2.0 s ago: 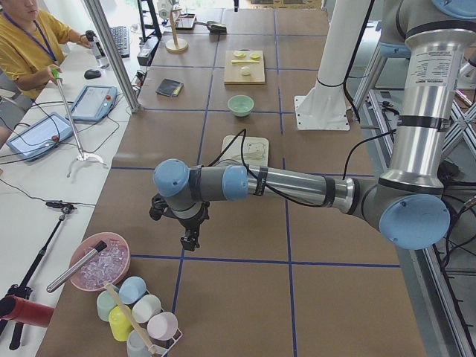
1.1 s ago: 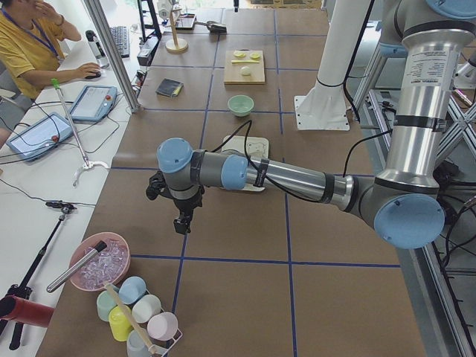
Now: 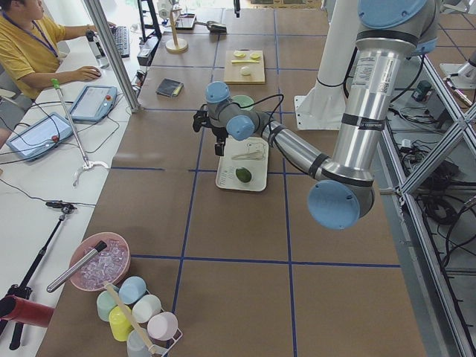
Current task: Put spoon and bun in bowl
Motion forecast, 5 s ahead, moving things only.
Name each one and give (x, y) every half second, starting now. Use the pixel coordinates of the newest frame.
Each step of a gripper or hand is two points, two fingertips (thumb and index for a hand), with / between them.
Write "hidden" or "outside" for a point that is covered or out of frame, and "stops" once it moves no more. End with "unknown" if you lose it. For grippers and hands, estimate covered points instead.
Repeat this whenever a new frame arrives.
white spoon: (248, 155) (248, 155) (248, 155) (248, 155) (248, 155) (249, 155) (249, 148) (250, 130) (247, 112) (244, 101) (239, 103)
robot's left gripper: (222, 156)/(226, 139) (232, 155)/(233, 141) (236, 161)/(237, 149) (237, 161)/(238, 151) (238, 161)/(239, 152) (238, 160)/(239, 154) (244, 154)/(244, 152) (242, 134)/(242, 131) (236, 107)/(236, 104) (236, 99)/(236, 96) (232, 99)/(232, 96)

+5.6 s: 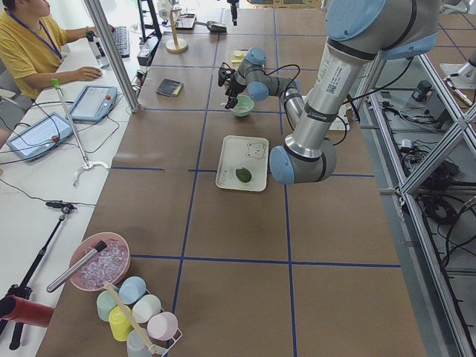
hand (person's left) on the right: (107, 30)/(115, 28) (107, 30)/(115, 28) (107, 30)/(115, 28) (107, 30)/(115, 28) (107, 30)/(115, 28) (102, 34)/(109, 33) (96, 38)/(103, 38) (96, 37)/(102, 38) (101, 34)/(107, 33) (105, 30)/(112, 28) (108, 28)/(115, 25)
robot's left gripper: (227, 108)/(227, 96) (222, 120)/(224, 107) (223, 121)/(225, 109) (223, 122)/(225, 109) (223, 122)/(226, 109) (223, 122)/(226, 109) (223, 122)/(226, 108) (223, 120)/(225, 107) stops
robot's right gripper: (237, 27)/(236, 24) (240, 50)/(240, 44) (246, 66)/(246, 59) (247, 73)/(247, 66) (246, 75)/(247, 68) (247, 75)/(247, 69) (247, 74)/(247, 70) (247, 74)/(247, 71) (242, 79)/(243, 76) (239, 94)/(242, 91) (239, 99)/(242, 95)

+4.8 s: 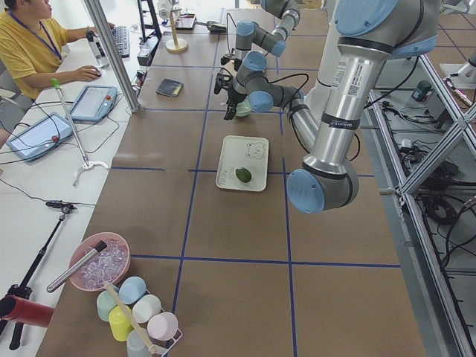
hand (person's right) on the left: (94, 67)/(101, 72) (93, 61)/(100, 65) (93, 55)/(99, 59) (92, 49)/(98, 52) (89, 45)/(95, 48) (85, 41)/(91, 45) (81, 37)/(88, 42) (86, 53)/(93, 58) (91, 66)/(97, 71) stops
robot's left gripper: (226, 119)/(228, 105) (226, 120)/(228, 106) (226, 122)/(228, 108) (224, 135)/(228, 119) (205, 155)/(216, 140) (183, 195)/(199, 178) (182, 218)/(199, 198) (196, 229)/(209, 206) (198, 228)/(211, 205) (197, 231)/(210, 208) (204, 242)/(215, 218)
robot's right gripper: (238, 97)/(241, 94) (240, 100)/(243, 96) (239, 98)/(245, 92) (236, 76)/(241, 70) (230, 45)/(234, 40) (235, 21)/(236, 15) (242, 11)/(241, 5) stops

